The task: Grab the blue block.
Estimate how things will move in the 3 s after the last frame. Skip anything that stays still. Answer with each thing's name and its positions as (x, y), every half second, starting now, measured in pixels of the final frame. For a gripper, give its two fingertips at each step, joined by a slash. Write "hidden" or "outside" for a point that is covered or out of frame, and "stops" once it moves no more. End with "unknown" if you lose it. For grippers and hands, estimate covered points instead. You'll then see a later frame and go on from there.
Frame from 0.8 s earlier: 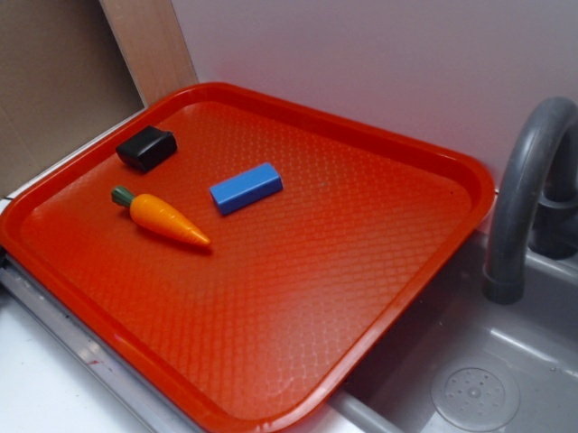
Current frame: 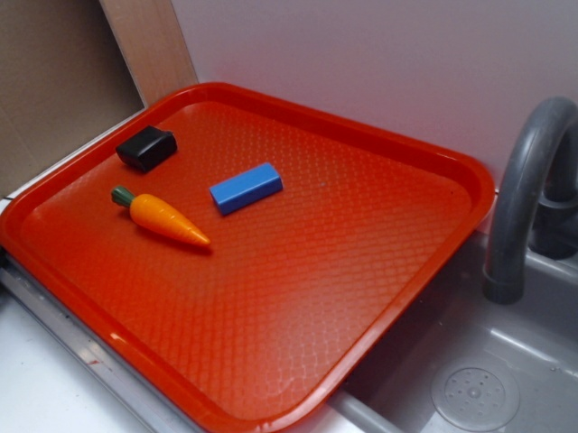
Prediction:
blue block: (247, 189) (247, 189) (247, 189) (247, 189) (250, 191) (225, 152) (210, 129)
robot's right gripper: outside (97, 38)/(119, 60) (186, 105)/(211, 133) (222, 166)/(242, 199) (242, 194)/(260, 224) (236, 193)/(253, 220) (179, 96)/(204, 117)

